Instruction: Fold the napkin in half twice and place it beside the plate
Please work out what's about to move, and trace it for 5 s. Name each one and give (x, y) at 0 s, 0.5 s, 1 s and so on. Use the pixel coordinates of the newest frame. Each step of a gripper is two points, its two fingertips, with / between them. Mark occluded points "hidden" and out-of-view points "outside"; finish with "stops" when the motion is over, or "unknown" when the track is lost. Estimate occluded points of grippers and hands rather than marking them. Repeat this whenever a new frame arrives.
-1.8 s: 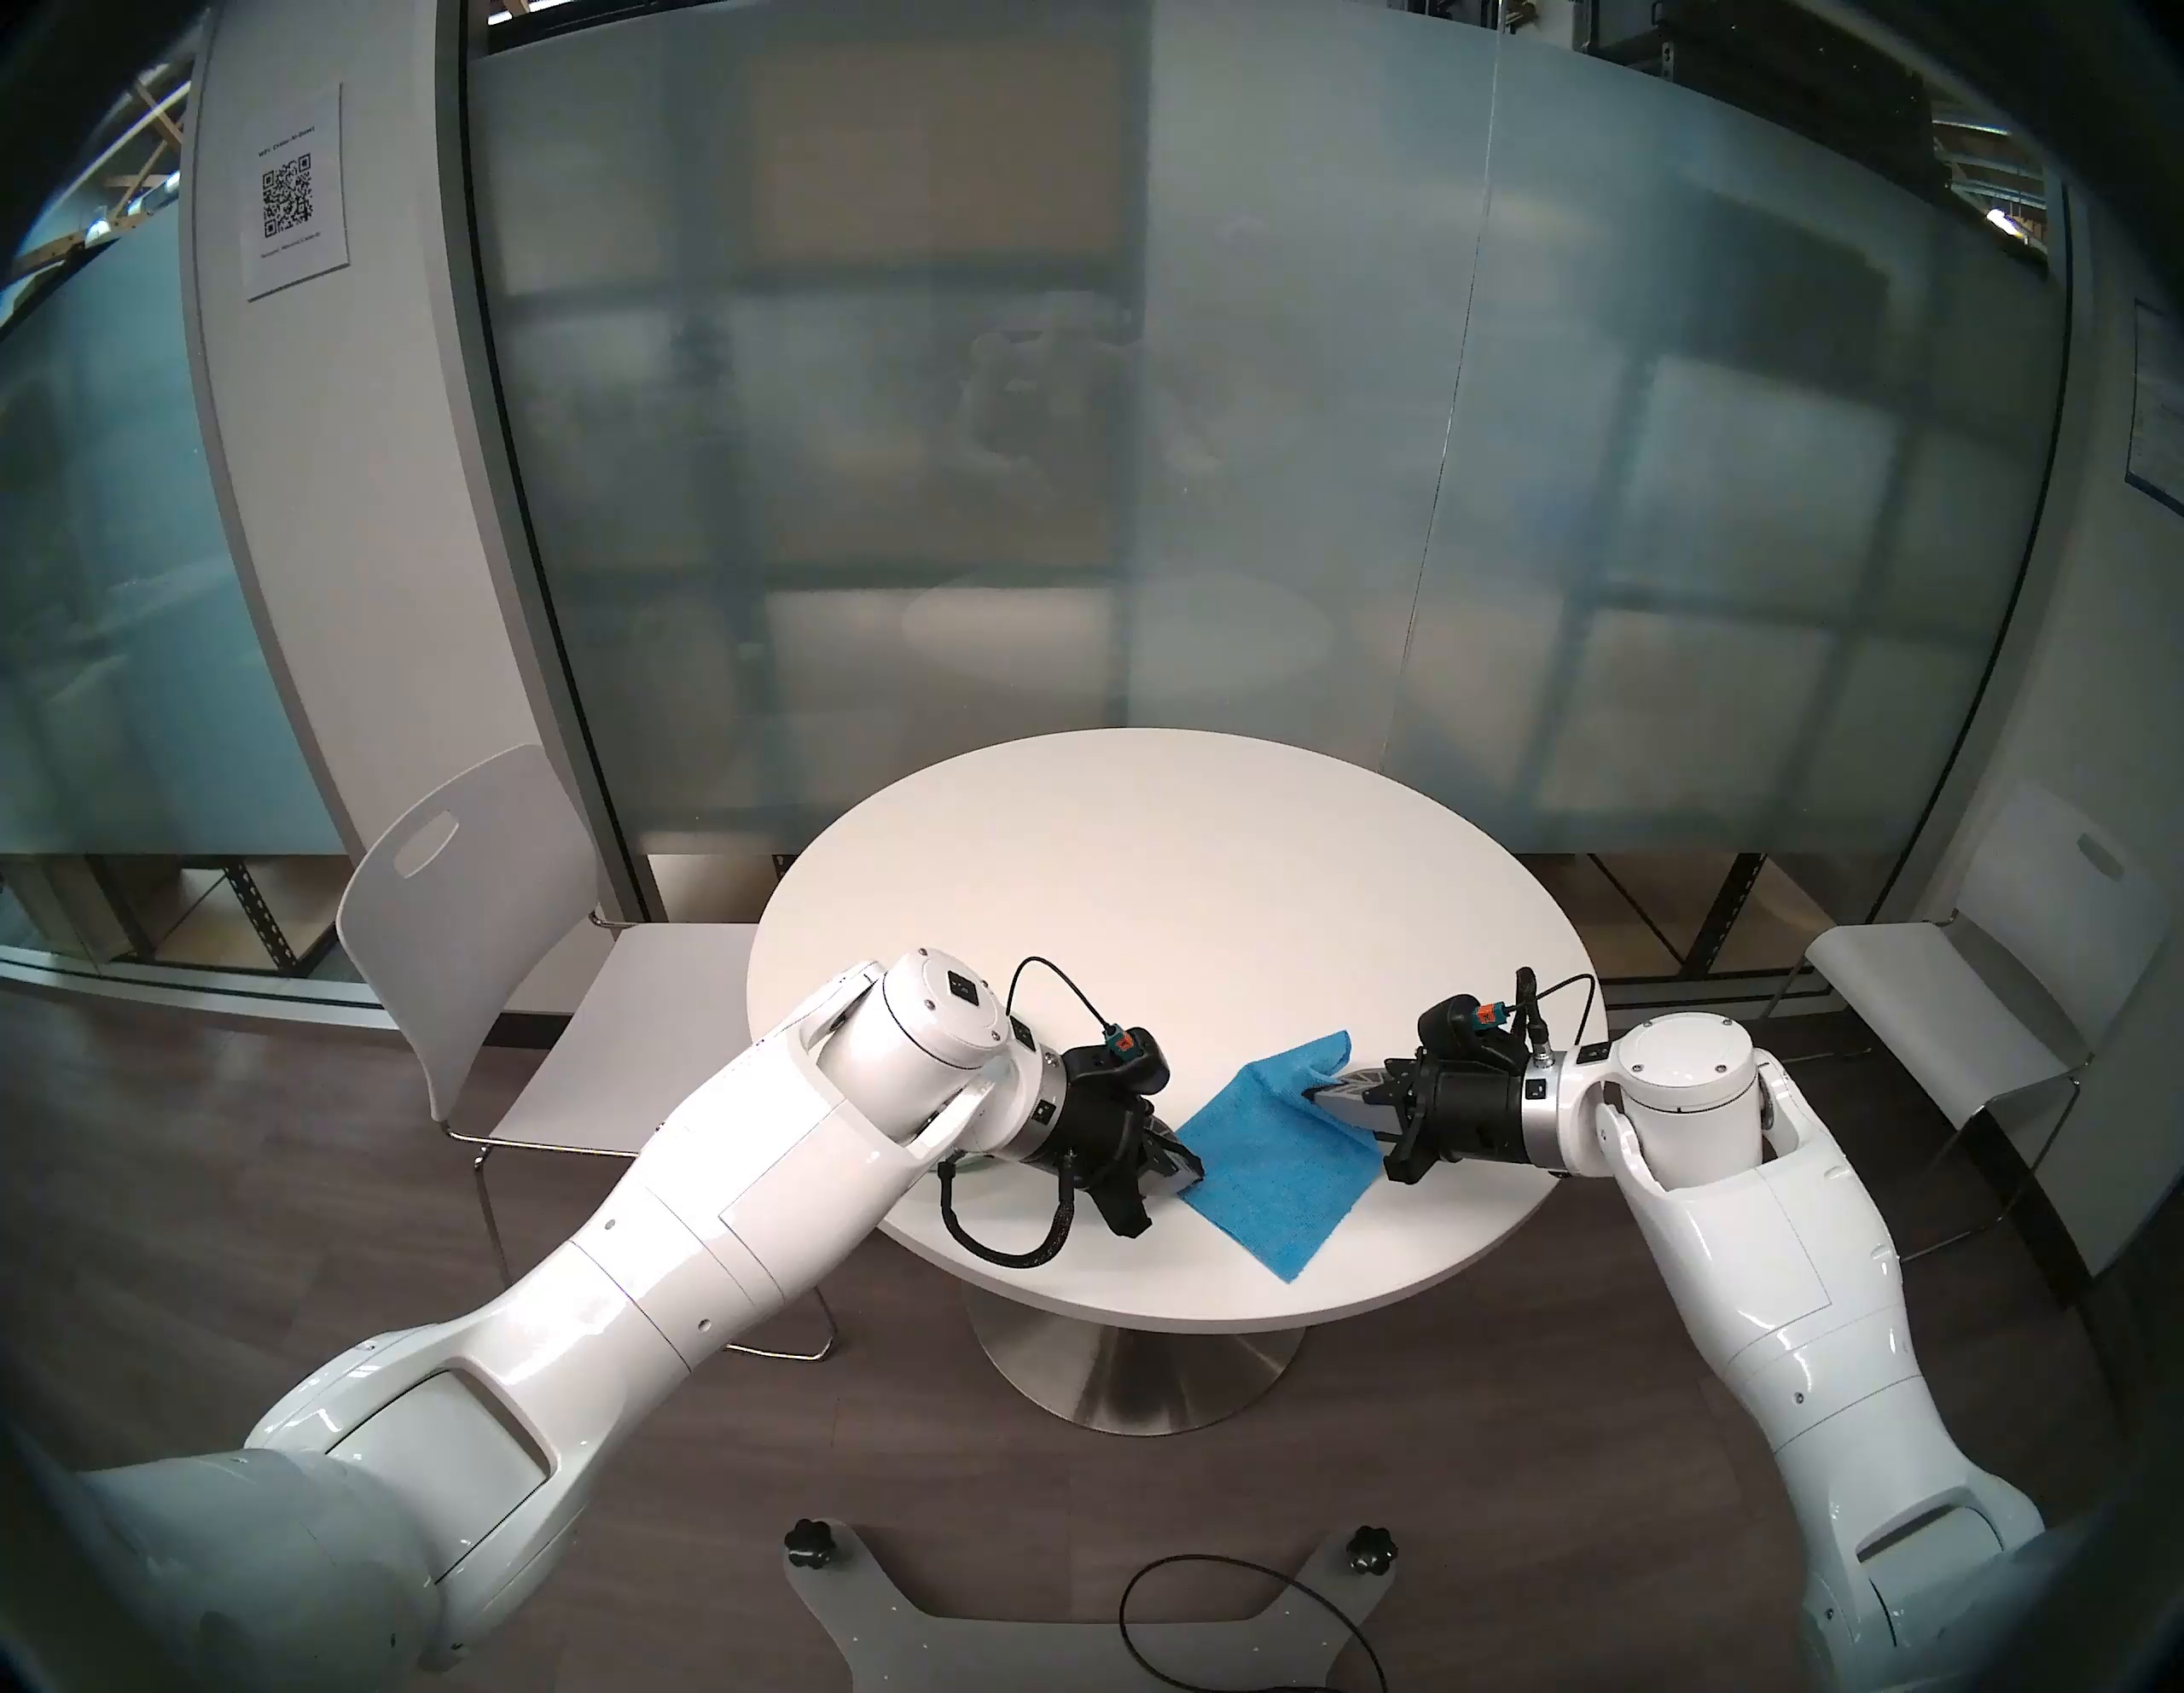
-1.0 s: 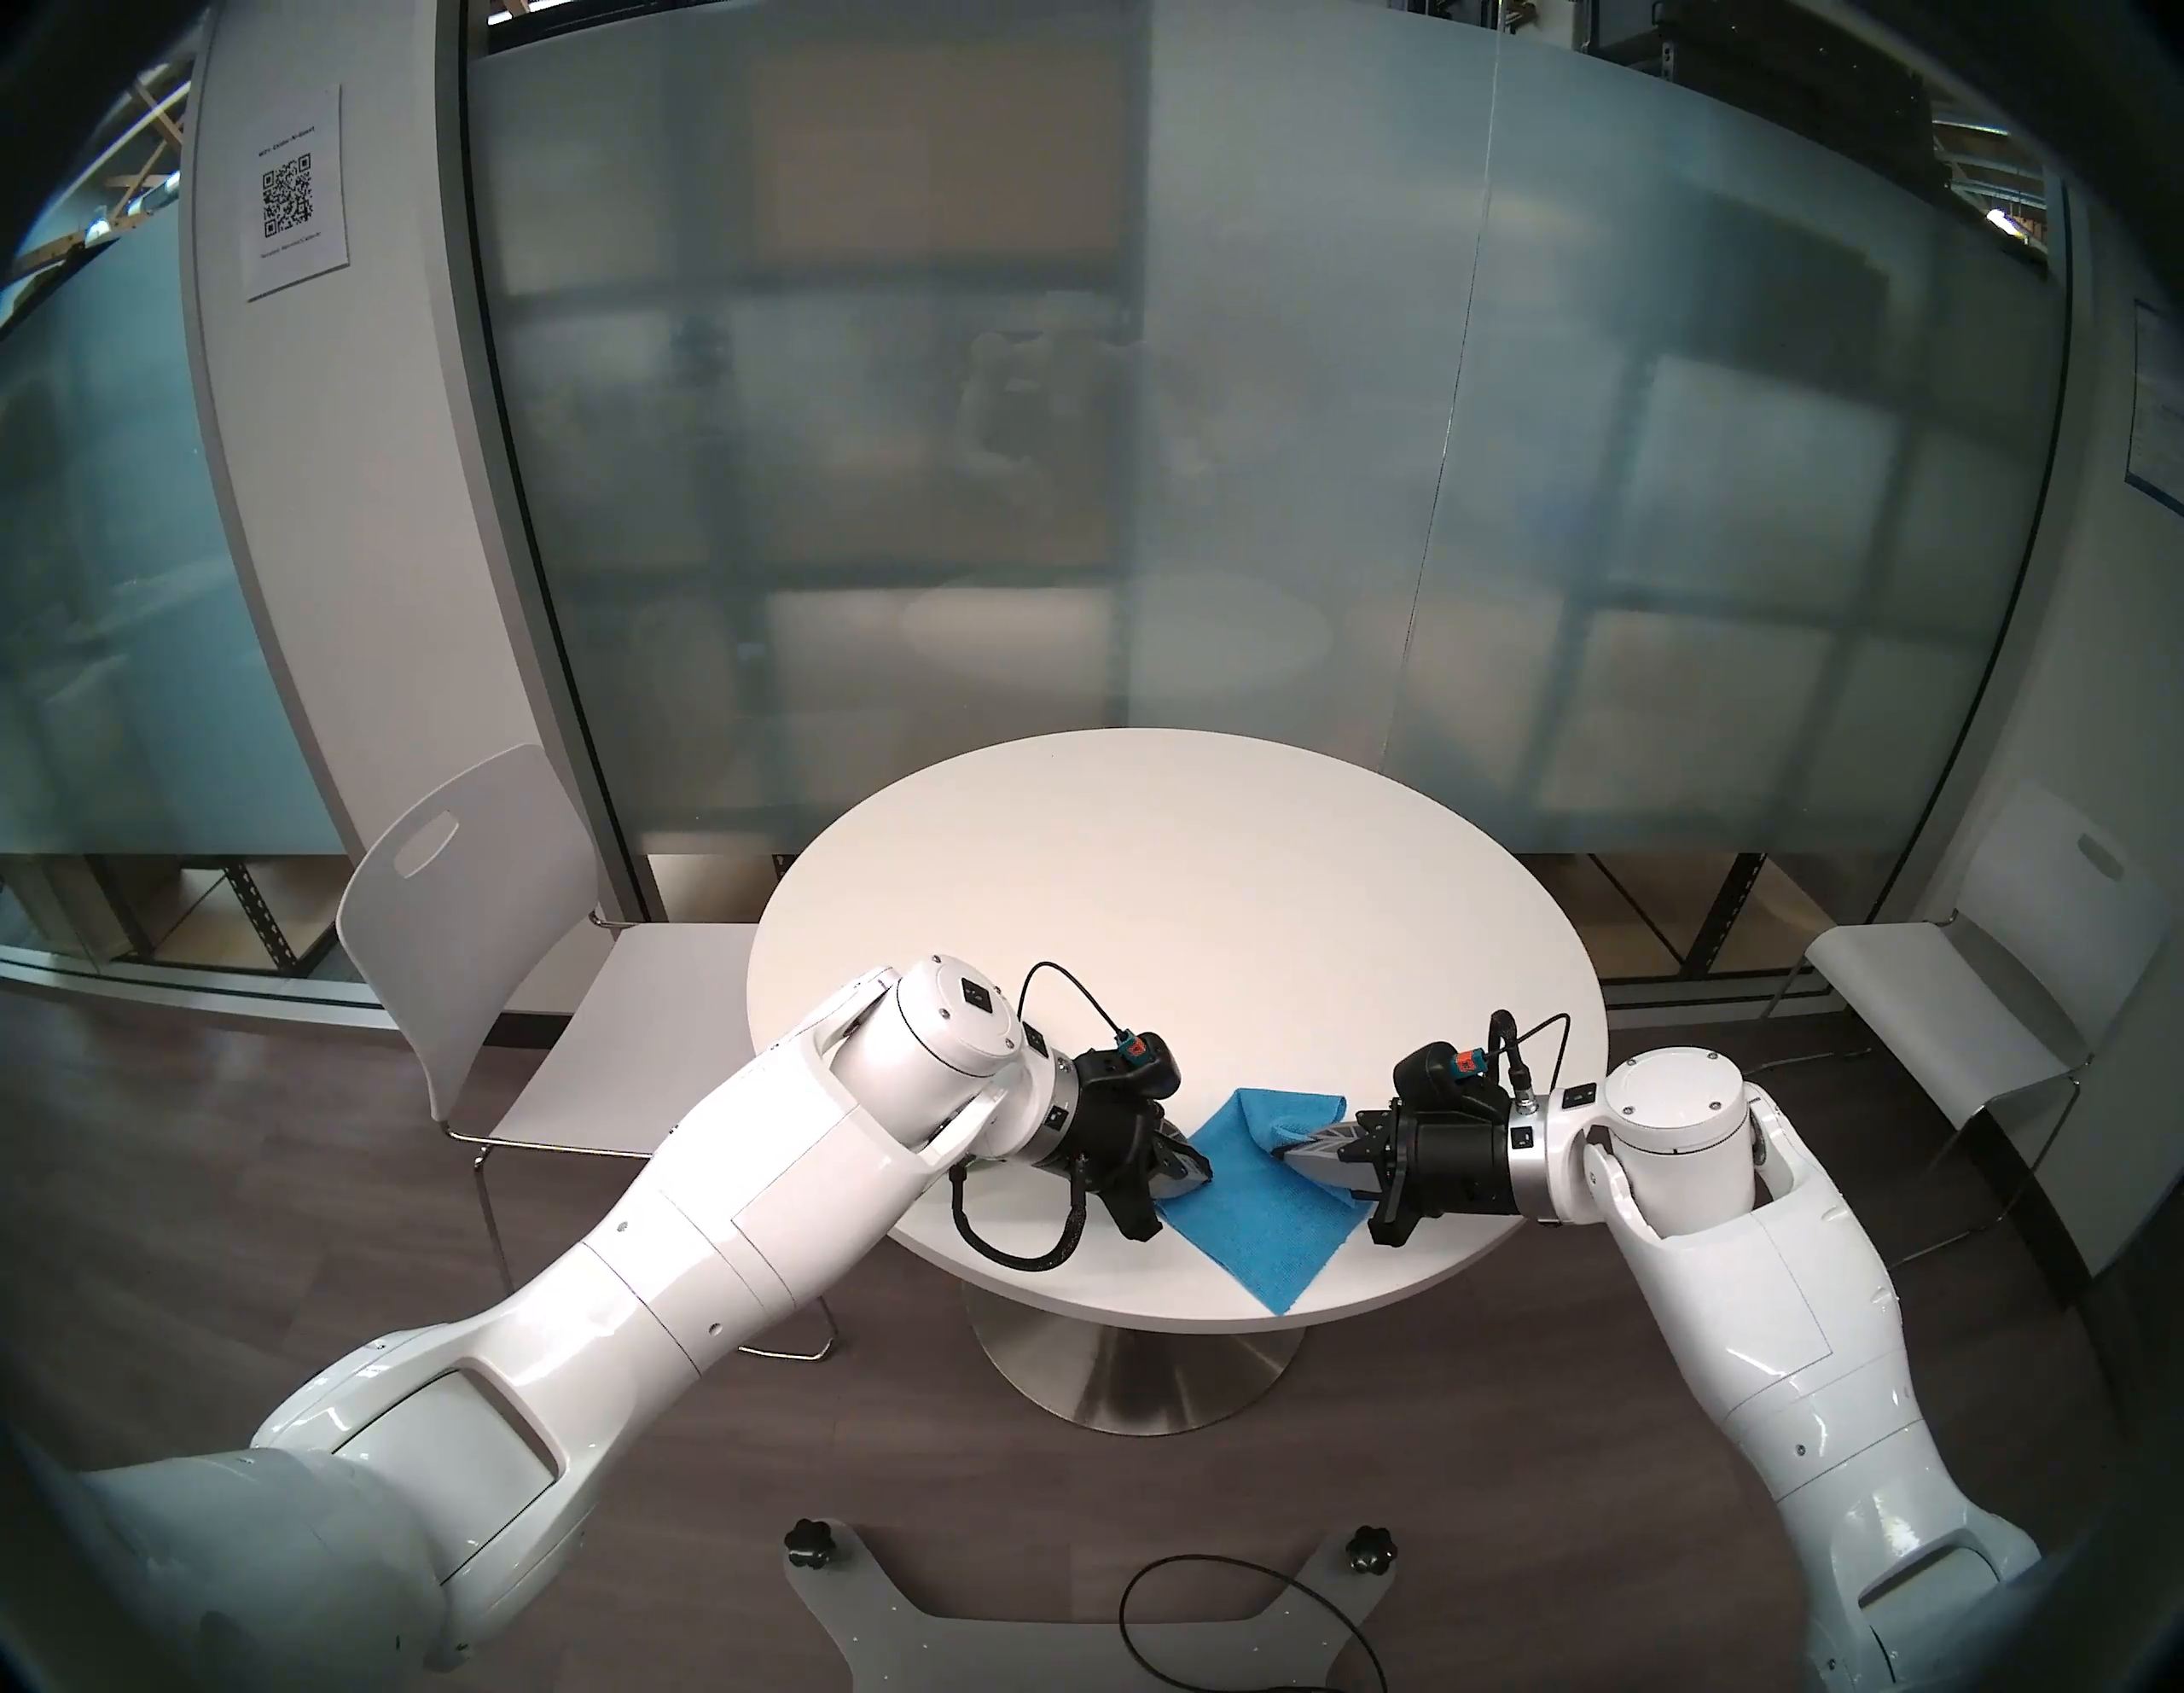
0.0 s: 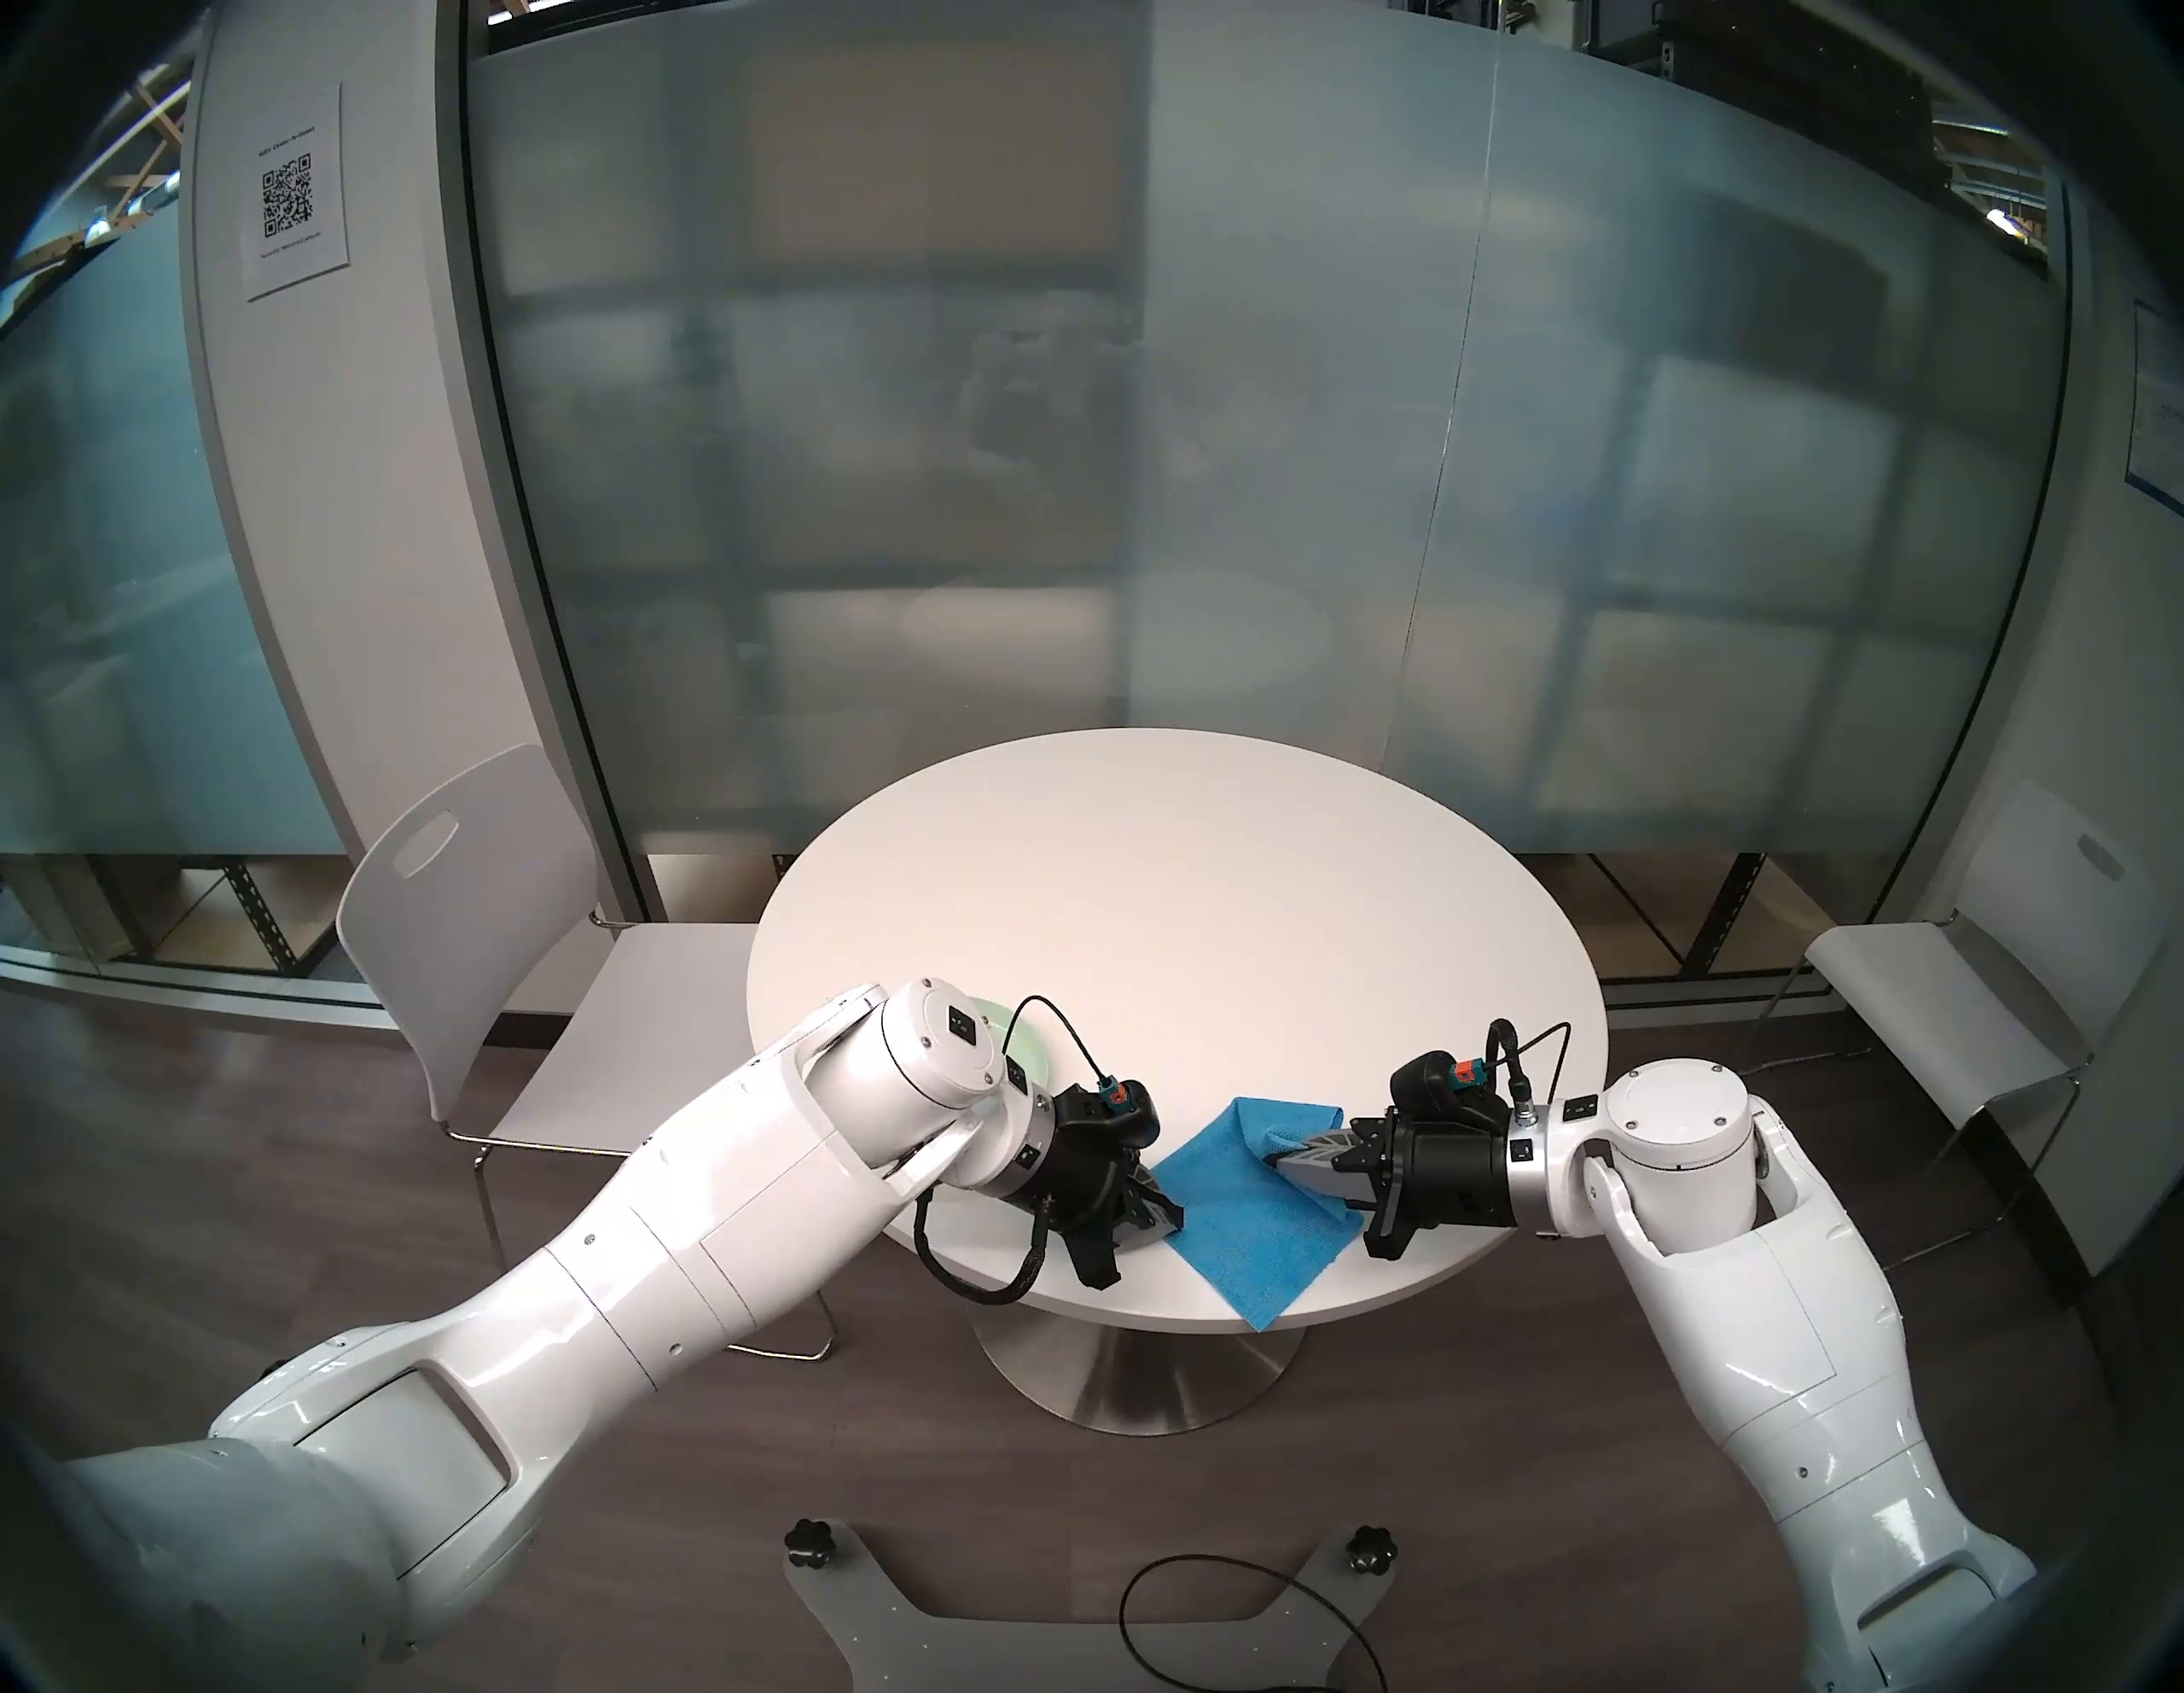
robot's right gripper: (1276, 1154)/(1274, 1156) (1250, 1193)/(1249, 1195) (1244, 1258)/(1243, 1261) (1261, 1229)/(1260, 1232) (1309, 1161)/(1308, 1164) (1240, 1208)/(1239, 1211) (1235, 1232)/(1232, 1241) (1271, 1168)/(1247, 1222) (1279, 1148)/(1266, 1176) (1344, 1116)/(1324, 1143) (1340, 1129)/(1321, 1147)

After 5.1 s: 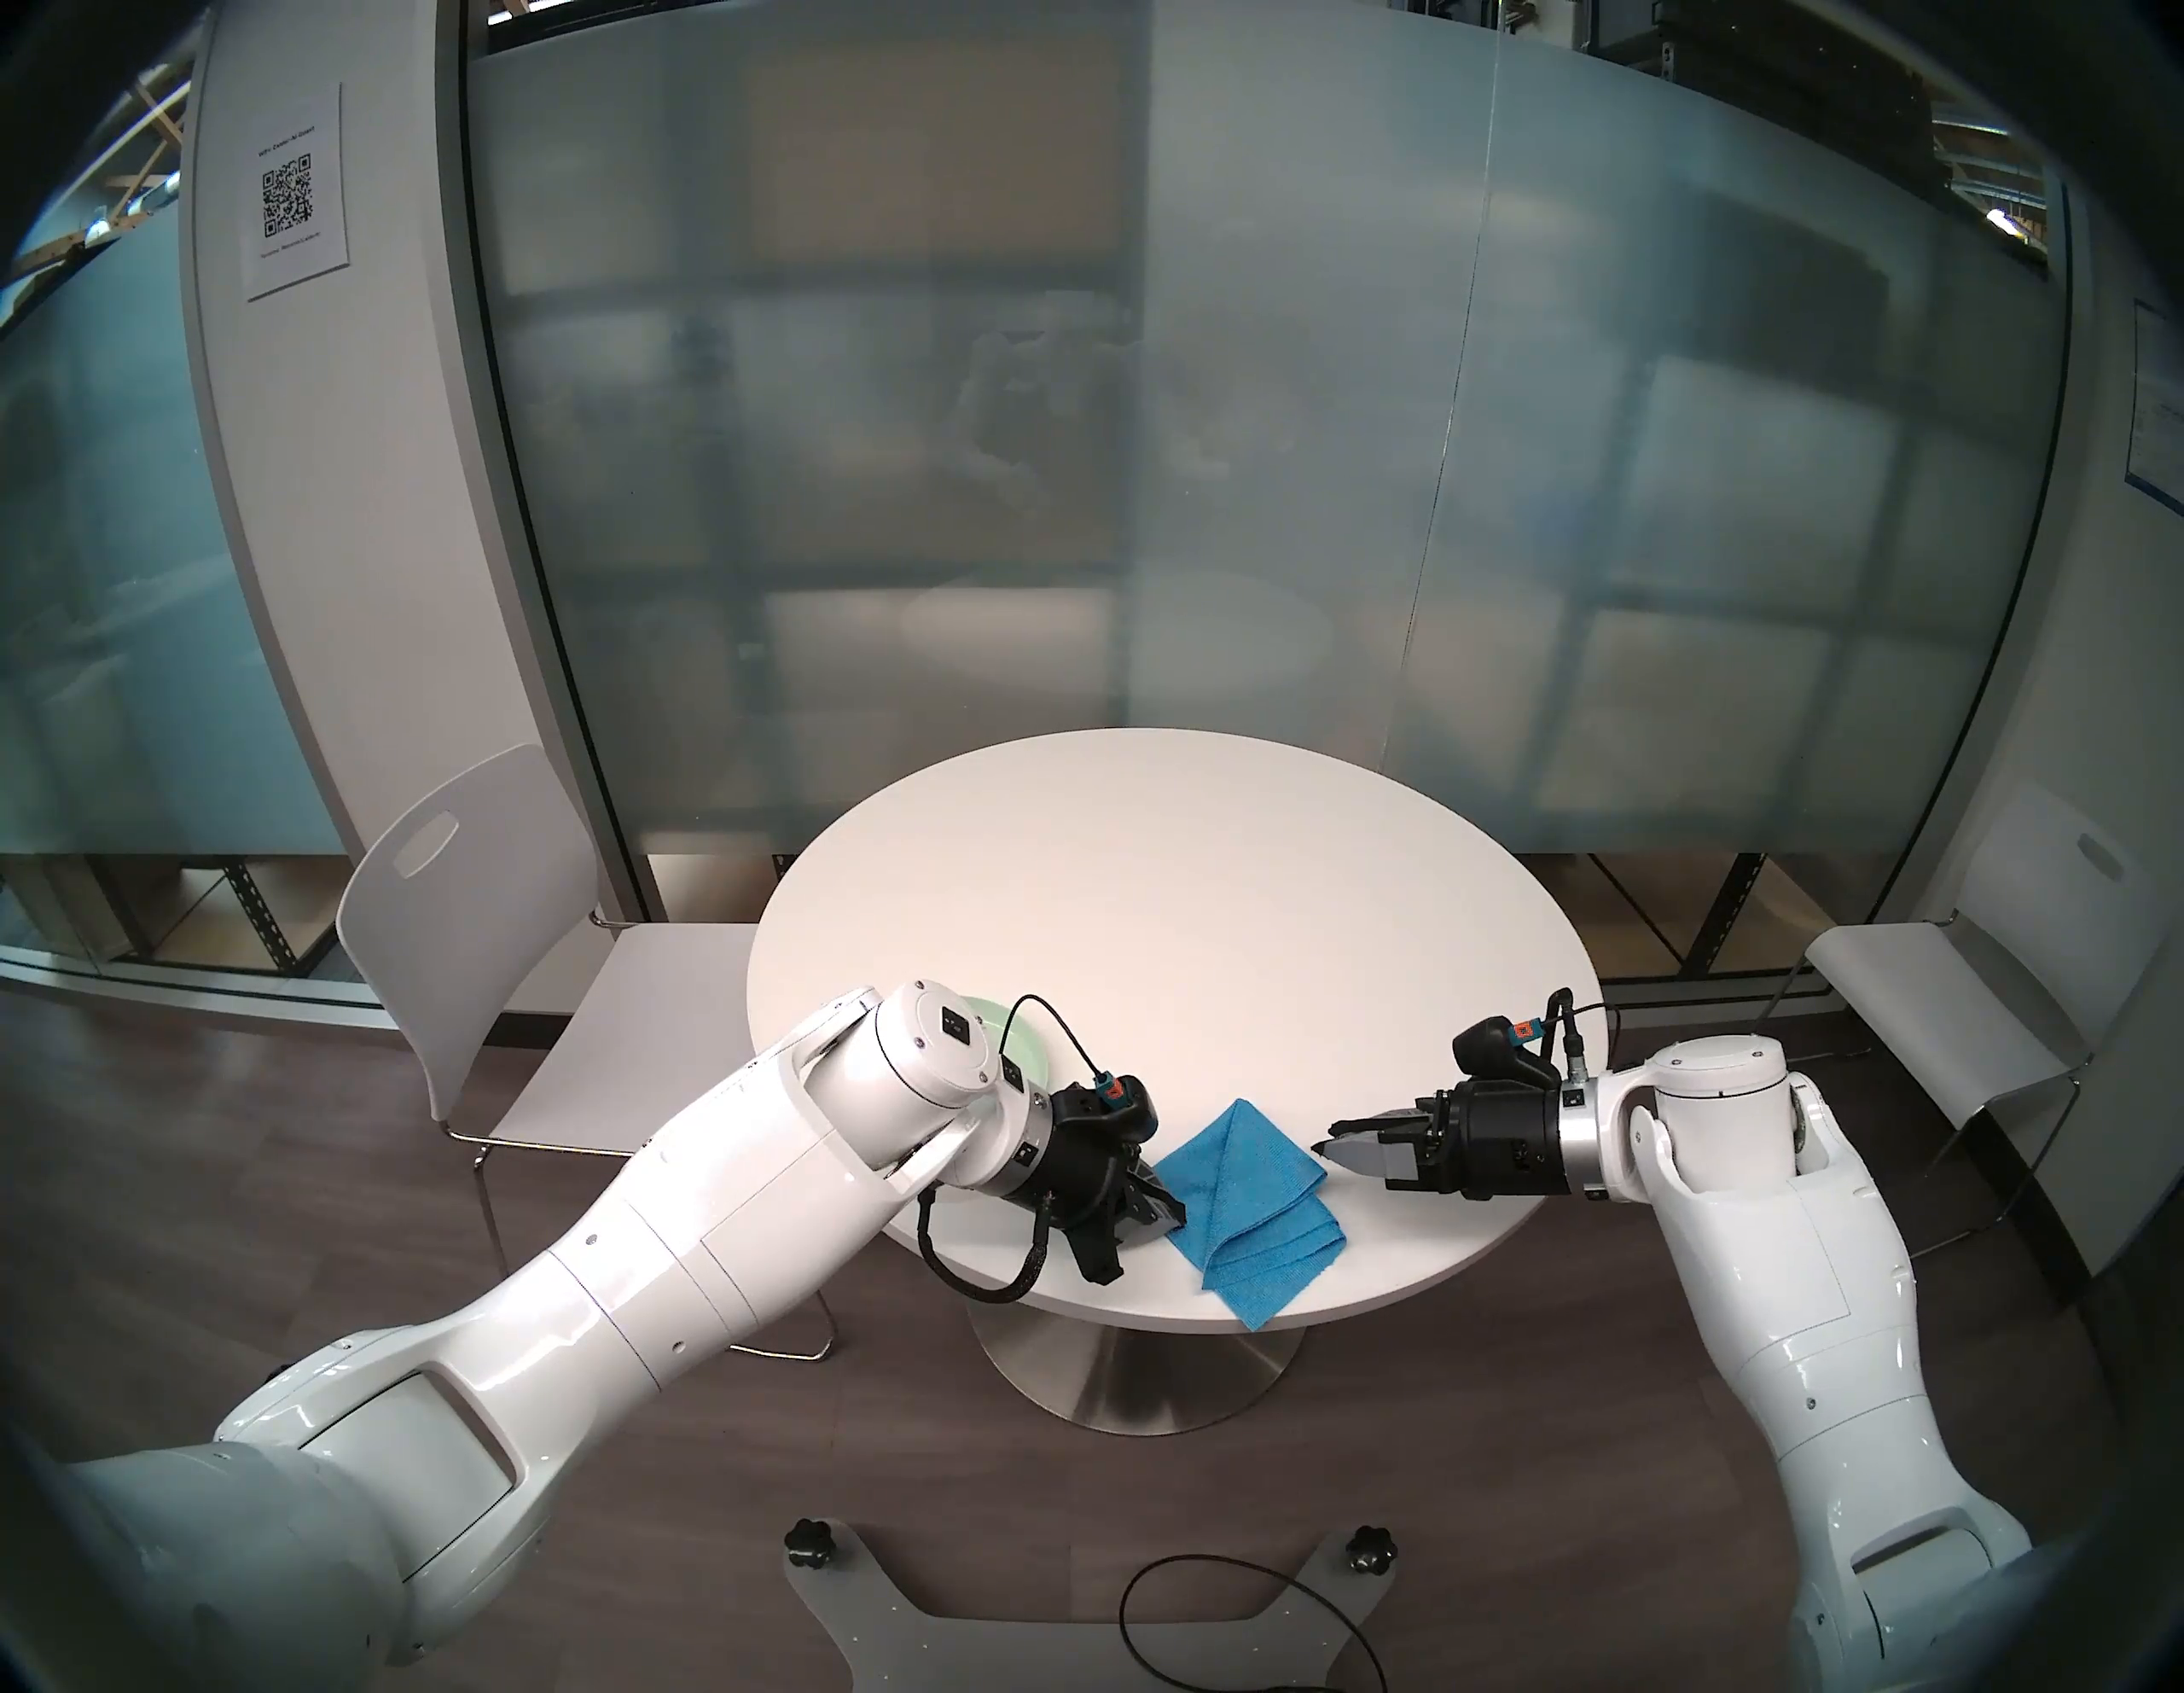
robot's right gripper: (1335, 1131)/(1316, 1146) (1328, 1129)/(1307, 1137) (1313, 1142)/(1293, 1150) (1304, 1166)/(1286, 1173) (1289, 1174)/(1283, 1177) (1279, 1153)/(1278, 1154) (1278, 1141)/(1276, 1142) (1229, 1136)/(1228, 1137) (1191, 1120)/(1189, 1120) (1170, 1091)/(1159, 1098) (1189, 1060)/(1167, 1075)

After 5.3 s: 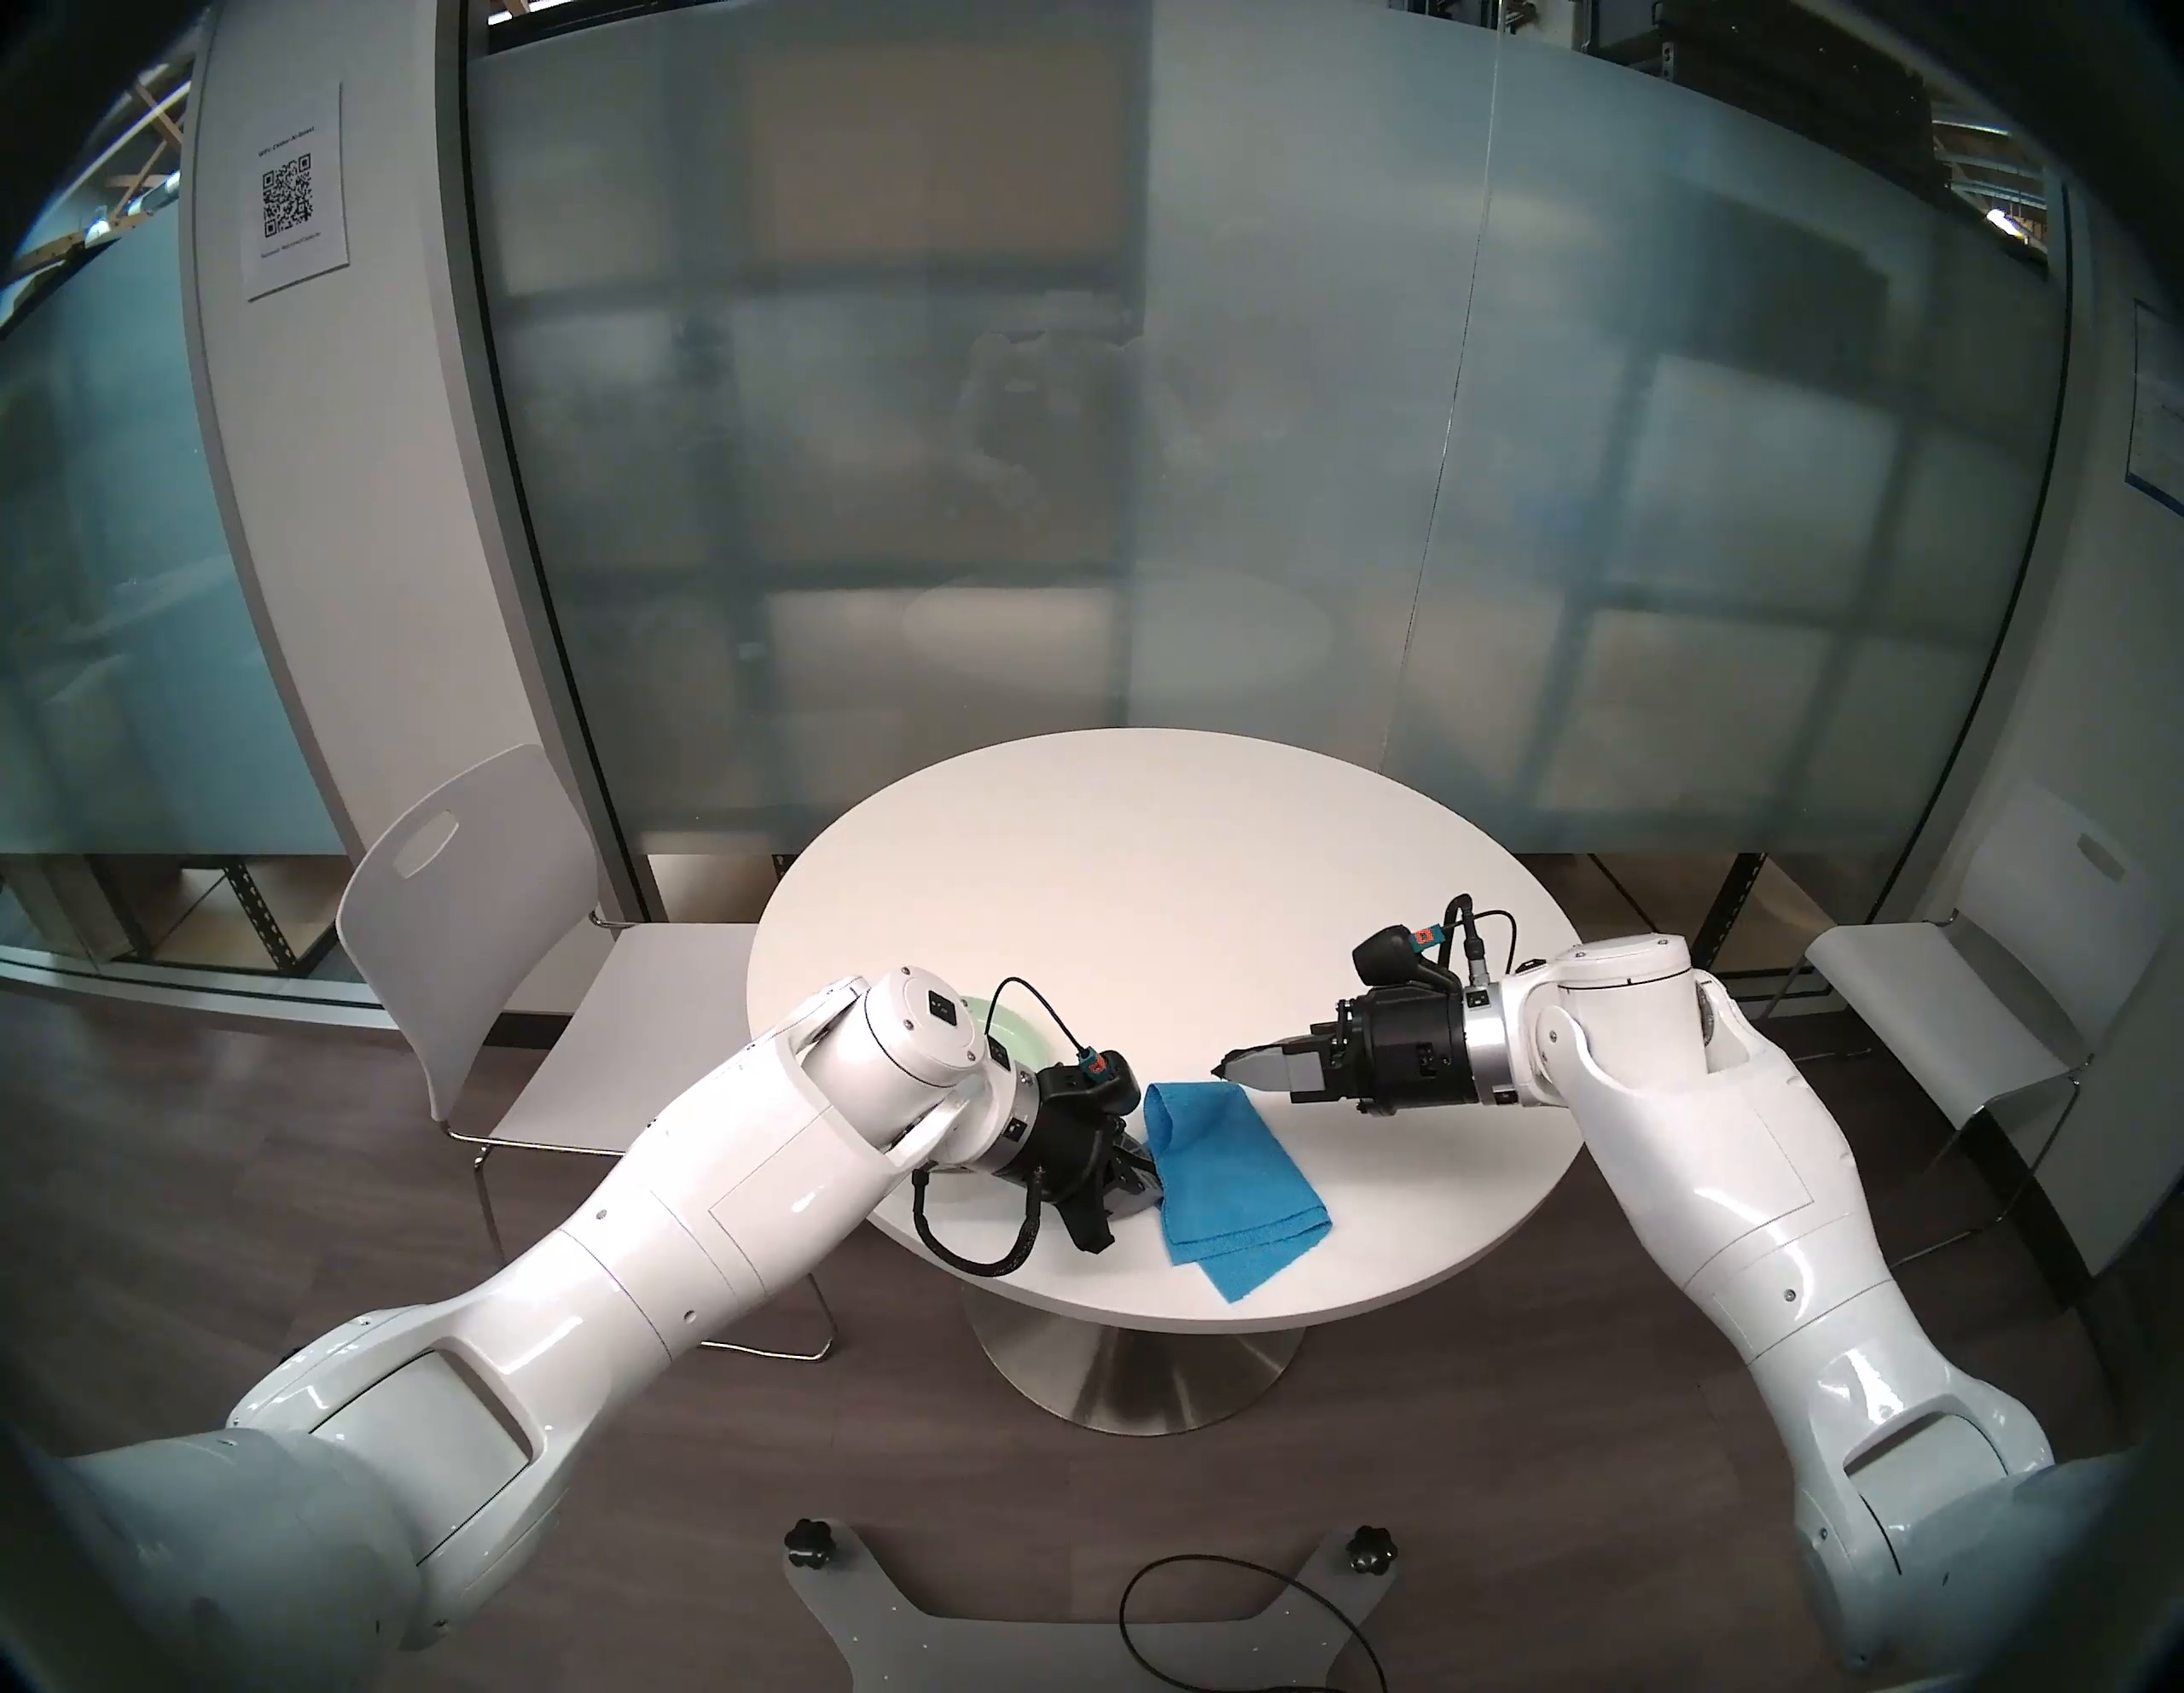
robot's right gripper: (1235, 1061)/(1216, 1073) (1277, 1133)/(1263, 1142) (1264, 1175)/(1252, 1183) (1236, 1173)/(1225, 1182) (1232, 1191)/(1222, 1200) (1246, 1194)/(1236, 1204) (1274, 1206)/(1264, 1215) (1292, 1214)/(1282, 1223) (1315, 1210)/(1305, 1219) (1324, 1194)/(1315, 1202) (1310, 1157)/(1301, 1164)

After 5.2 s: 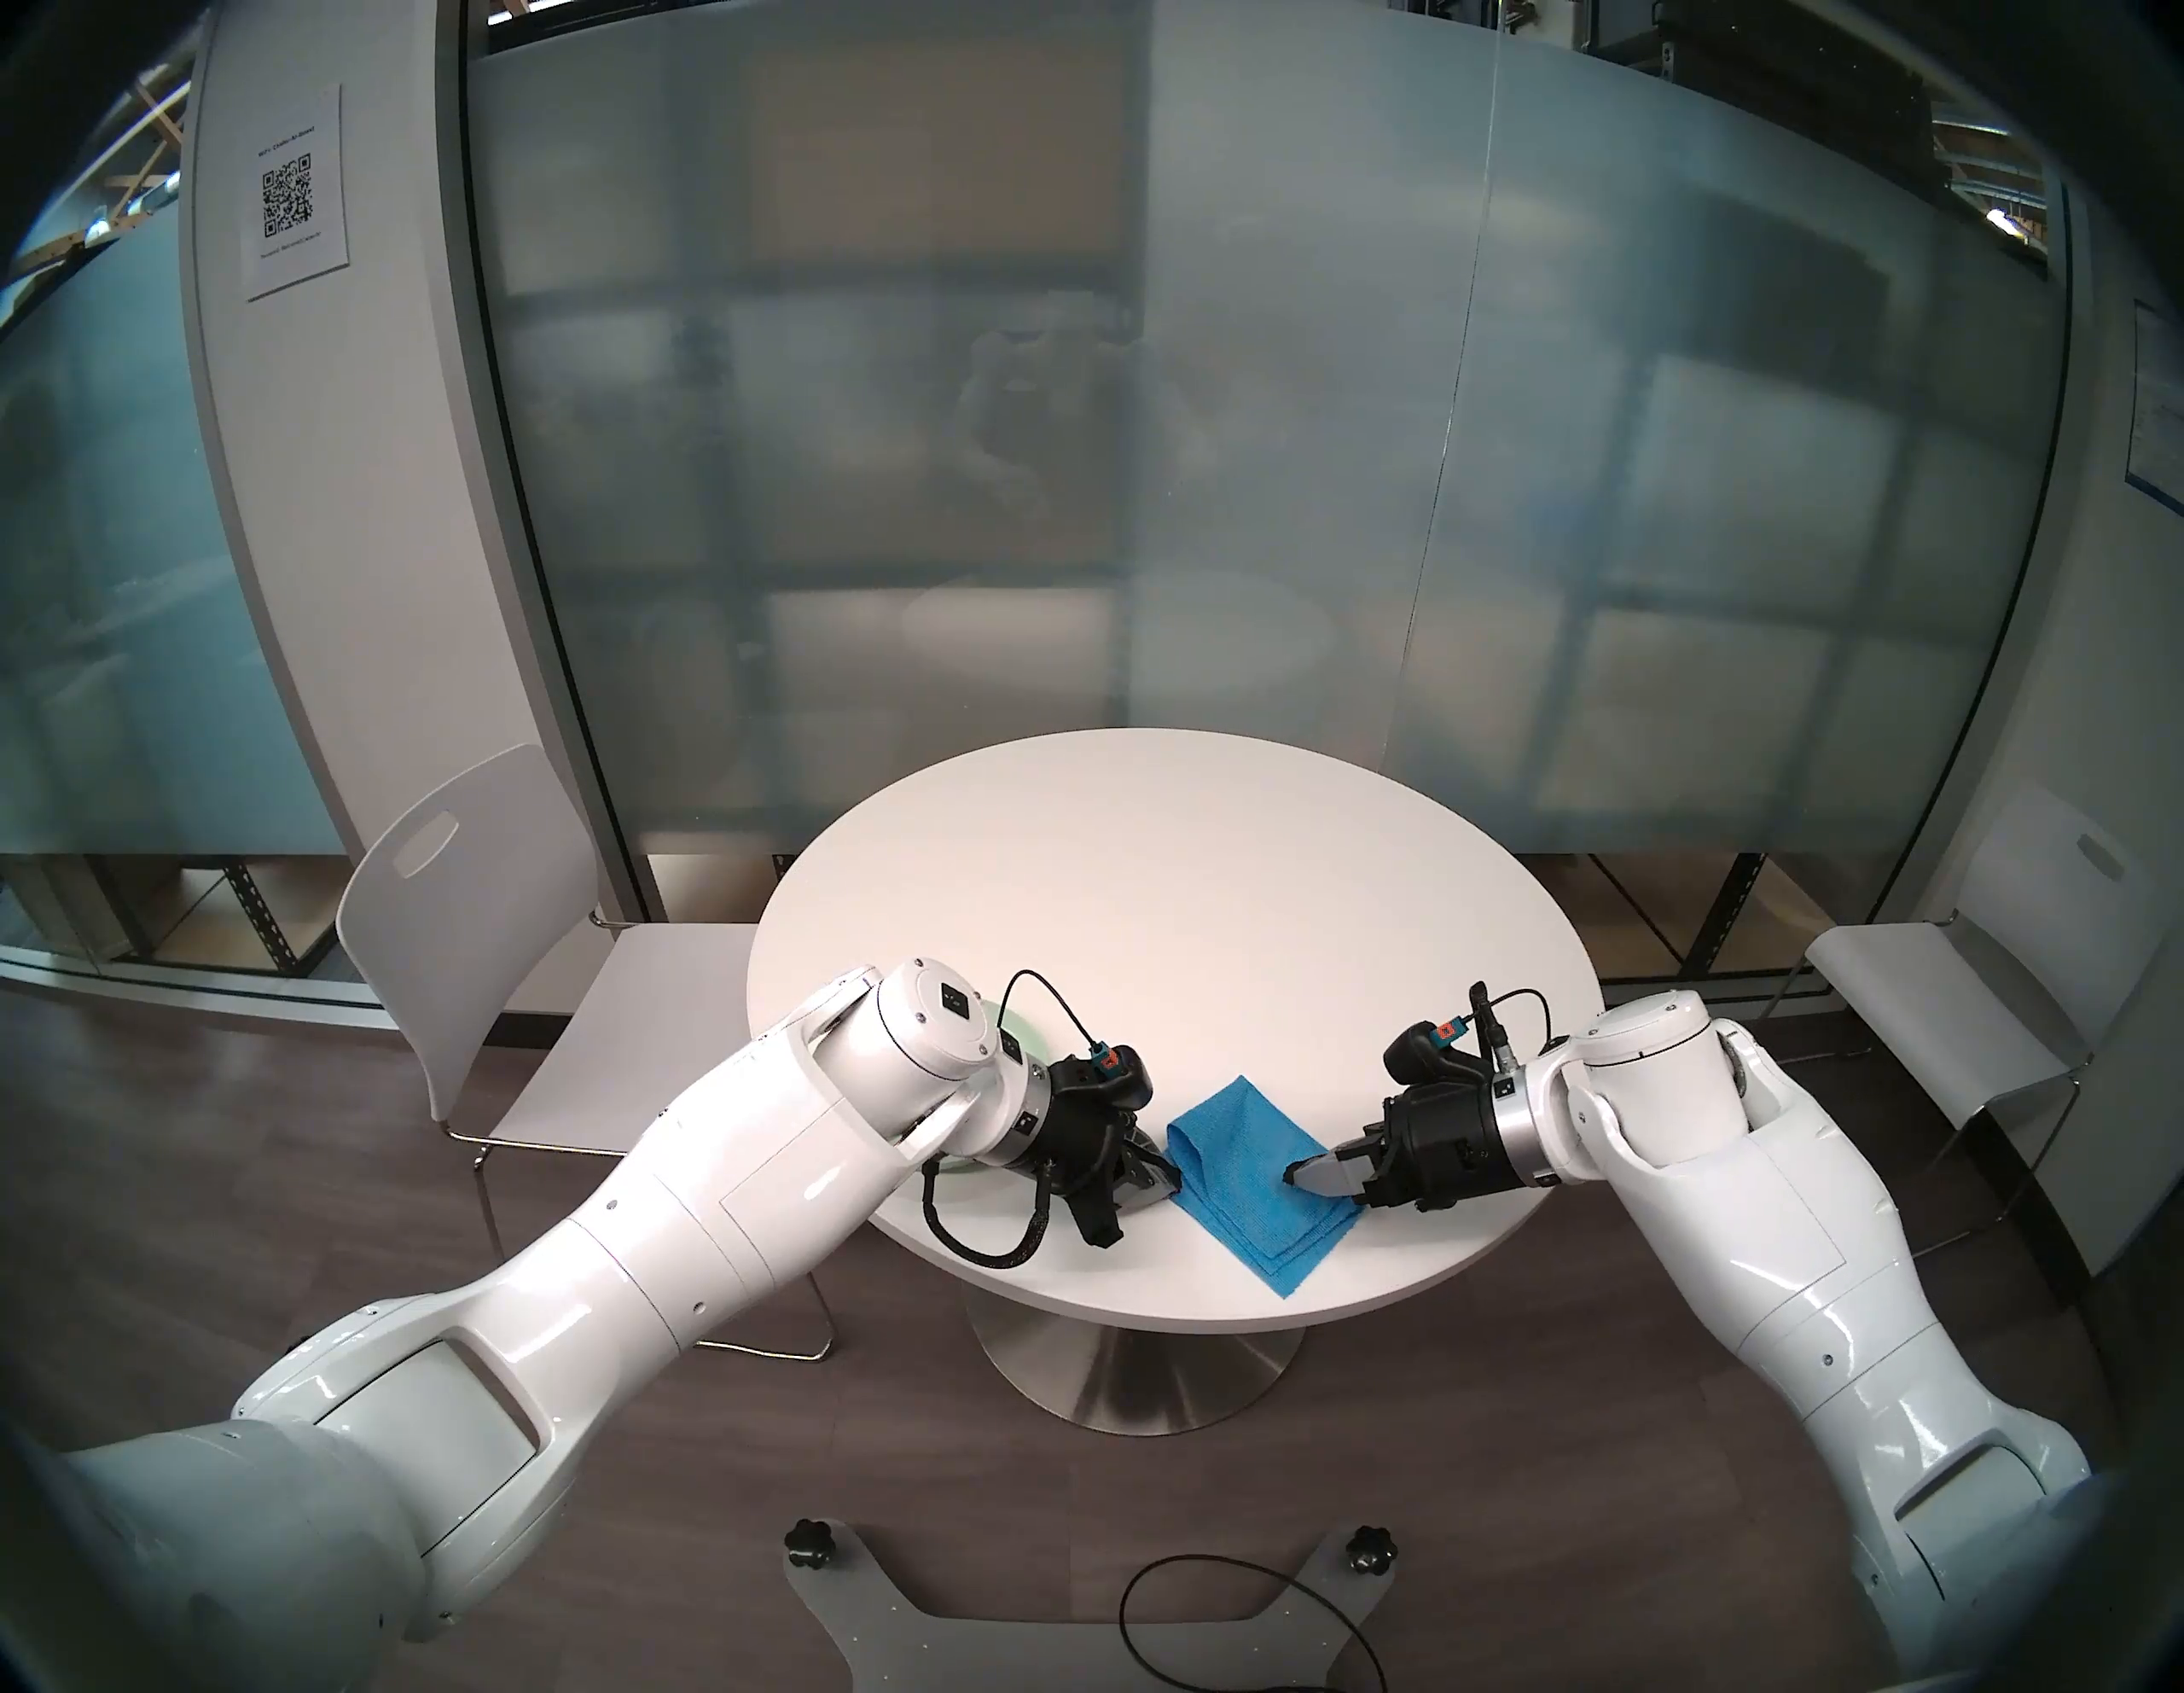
blue napkin: (1263, 1184) (1260, 1184) (1256, 1184) (1279, 1172) (1309, 1156) (1339, 1140) (1355, 1120) stops
robot's left gripper: (1172, 1168)/(1178, 1189) (1171, 1164)/(1177, 1185) (1168, 1142)/(1175, 1163) (1156, 1144)/(1163, 1165) (1141, 1109)/(1149, 1129) (1138, 1082)/(1148, 1101) (1119, 1065)/(1129, 1084) (1124, 1066)/(1134, 1085) (1132, 1067)/(1141, 1086) (1120, 1054)/(1130, 1073) (1052, 1049)/(1061, 1067)
robot's right gripper: (1287, 1176)/(1278, 1184) (1263, 1195)/(1255, 1202) (1262, 1195)/(1258, 1199) (1283, 1191)/(1281, 1194) (1318, 1181)/(1315, 1183) (1352, 1155)/(1349, 1156) (1363, 1133)/(1360, 1134) (1360, 1122)/(1357, 1122) (1371, 1115)/(1367, 1116) (1375, 1104)/(1371, 1105) (1375, 1086)/(1370, 1088)

